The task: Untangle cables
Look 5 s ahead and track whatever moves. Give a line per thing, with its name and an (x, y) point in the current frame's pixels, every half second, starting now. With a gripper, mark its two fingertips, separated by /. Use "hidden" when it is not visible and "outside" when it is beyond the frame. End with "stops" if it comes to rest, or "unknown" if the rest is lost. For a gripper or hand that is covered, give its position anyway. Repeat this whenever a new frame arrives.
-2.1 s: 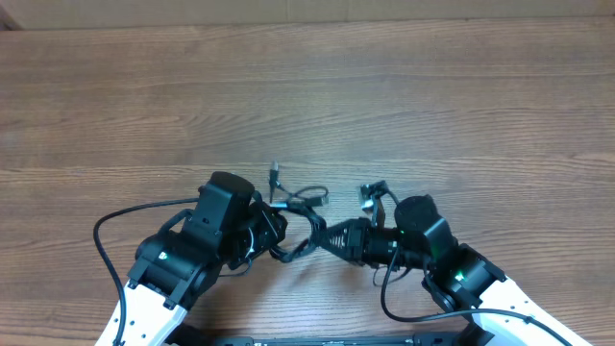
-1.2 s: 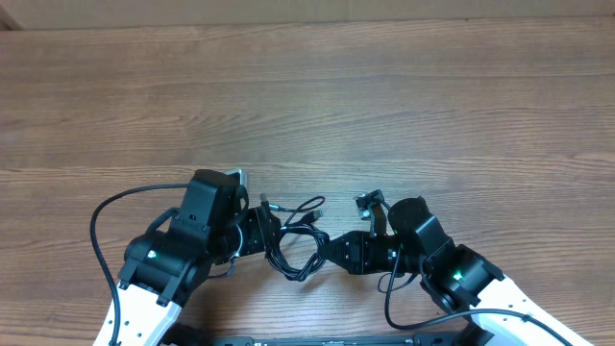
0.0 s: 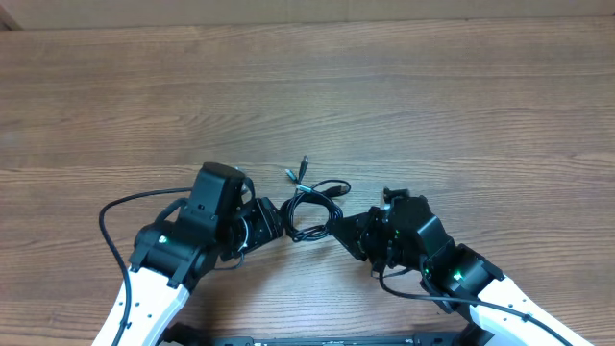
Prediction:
black cable bundle: (313, 208) (318, 232) (311, 215) (302, 202) (317, 210) (320, 211) (312, 237) (310, 252) (329, 253) (333, 265) (333, 271)
robot's left gripper: (262, 231)/(284, 219) (264, 231)/(284, 219) (264, 230)/(284, 219) (268, 236)/(290, 226) (236, 247)/(262, 247) (244, 249)/(263, 247) (273, 234)/(294, 249) (281, 250)/(299, 273) (268, 252)/(285, 271) (279, 250)/(294, 272) (292, 257)/(302, 276)
robot's right gripper: (331, 228)/(331, 228) (332, 253)/(332, 253) (332, 255)/(332, 255) (322, 218)/(322, 218) (345, 230)/(345, 230) (346, 226)/(346, 226) (340, 246)/(340, 246) (338, 260)/(338, 260) (366, 251)/(366, 251) (369, 266)/(369, 265) (370, 269)/(370, 269)

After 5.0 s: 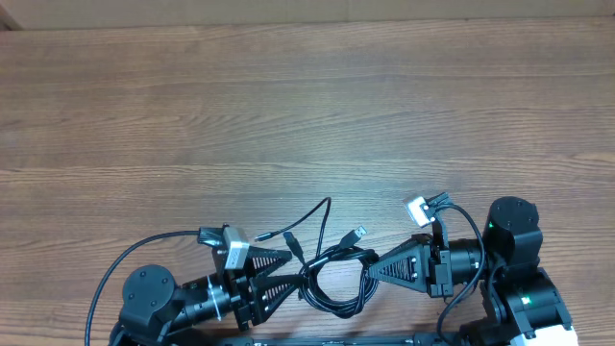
black cable bundle: (333, 271) (333, 271) (334, 262) (337, 239) (339, 216) (342, 215) (343, 211) (323, 205) (293, 204) stops
robot's left gripper: (292, 257)/(302, 276) (299, 268)/(304, 284) (295, 258)/(302, 274) (308, 195)/(319, 212) (306, 209)/(309, 226) (319, 226)/(320, 240) (327, 232)/(327, 234) (315, 206)/(316, 207) (283, 212)/(283, 210) stops
robot's right gripper: (370, 269)/(370, 269) (370, 269)/(370, 269) (369, 261)/(369, 261) (357, 211)/(357, 211) (372, 206)/(372, 206) (373, 213)/(373, 213) (374, 211)/(374, 211) (371, 201)/(372, 194) (347, 223)/(364, 225) (321, 229)/(335, 232) (304, 227)/(318, 233)

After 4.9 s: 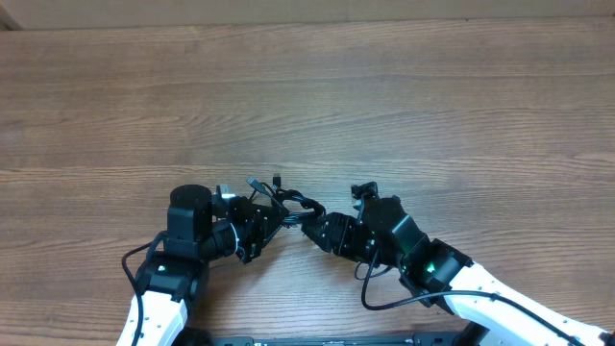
black cable bundle: (290, 205) (291, 204) (293, 196) (293, 186) (304, 203) (309, 221) (311, 225) (312, 220) (312, 211) (311, 203) (307, 203)
robot's left gripper: (286, 215)/(286, 213) (288, 215)/(288, 214) (291, 214)/(291, 212) (295, 208)/(295, 207) (309, 221)/(309, 220) (303, 221)/(303, 220) (294, 219)/(294, 218) (292, 216)/(292, 216) (285, 206)/(285, 205) stops
robot's right gripper: (306, 228)/(321, 234) (309, 223)/(321, 231) (311, 211)/(321, 223) (314, 195)/(325, 213) (323, 202)/(337, 214) (332, 236)/(332, 236) (359, 251)/(361, 252) (351, 246)/(370, 249) (380, 230)/(415, 247) (395, 218)/(427, 247) (379, 212)/(408, 235)

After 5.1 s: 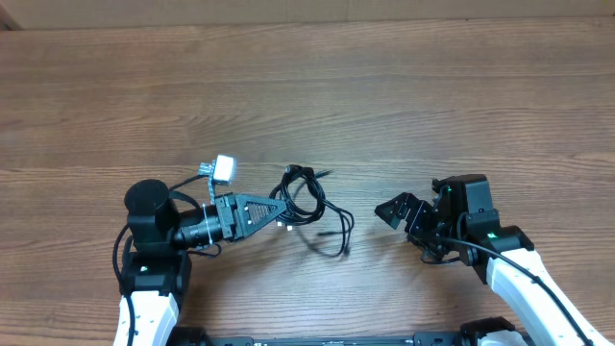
black cable bundle: (307, 203) (306, 206) (306, 208) (306, 210) (306, 210) (305, 210) (301, 214) (288, 229) stops
robot's left gripper: (285, 207)/(285, 207) (285, 210)/(285, 210) (284, 211)/(284, 211) (283, 210)/(283, 210) (283, 210)/(283, 210) (283, 210)/(283, 210) (280, 218)/(280, 218) (277, 219)/(277, 219) (279, 221)/(279, 221) (279, 221)/(279, 221) (284, 223)/(284, 223)

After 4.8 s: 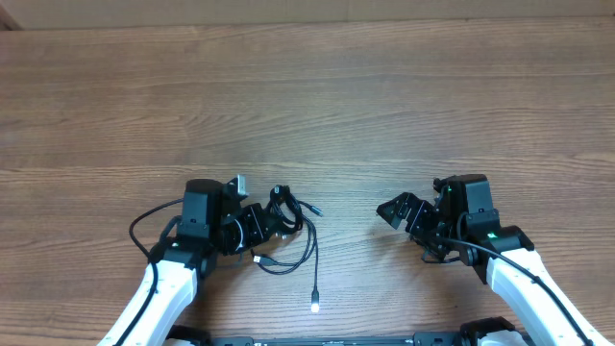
black cable bundle: (289, 227) (287, 232) (285, 237) (283, 240) (283, 240) (284, 236) (285, 229) (281, 223) (278, 216) (295, 226) (307, 227)
robot's left gripper: (280, 221)/(280, 221) (286, 226)/(287, 225) (264, 241)/(264, 241) (243, 232)/(278, 218) (255, 244)/(279, 214) (273, 263)/(281, 234) (280, 238)/(280, 238) (261, 212)/(261, 212) (255, 216)/(256, 216) (281, 219)/(281, 219) (287, 216)/(288, 216)
robot's right gripper: (381, 212)/(411, 234) (381, 212)/(411, 234) (381, 212)/(411, 234) (381, 212)/(411, 234) (381, 212)/(411, 234) (381, 212)/(411, 234) (381, 212)/(411, 234) (381, 209)/(410, 230) (350, 246)/(362, 244) (351, 252)/(371, 223) (350, 243)/(369, 226)

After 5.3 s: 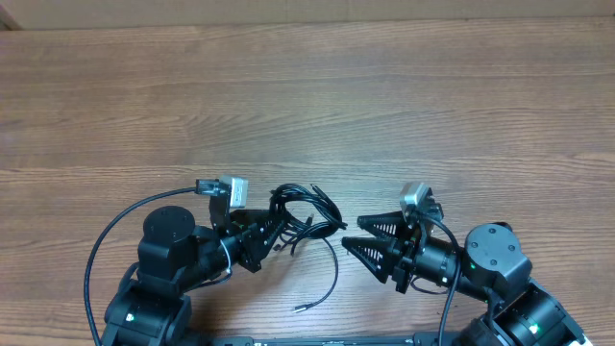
black cable bundle: (307, 221) (307, 217) (310, 210) (310, 212) (309, 213) (311, 215) (310, 216) (310, 215) (310, 215) (315, 216) (329, 215)
robot's left gripper: (287, 214)/(288, 215) (289, 211)/(289, 211) (296, 203)/(296, 203) (291, 208)/(291, 208) (291, 207)/(291, 207) (297, 212)/(297, 212) (293, 212)/(293, 212) (294, 213)/(294, 213) (294, 213)/(294, 213) (299, 218)/(299, 218) (317, 220)/(317, 221)
robot's right gripper: (346, 239)/(358, 222) (359, 231)/(375, 213) (331, 224)/(347, 208) (329, 226)/(348, 210) (335, 228)/(356, 210) (340, 217)/(359, 204) (345, 223)/(371, 204) (341, 221)/(361, 206) (349, 214)/(351, 213) (349, 209)/(349, 209) (387, 191)/(387, 191)

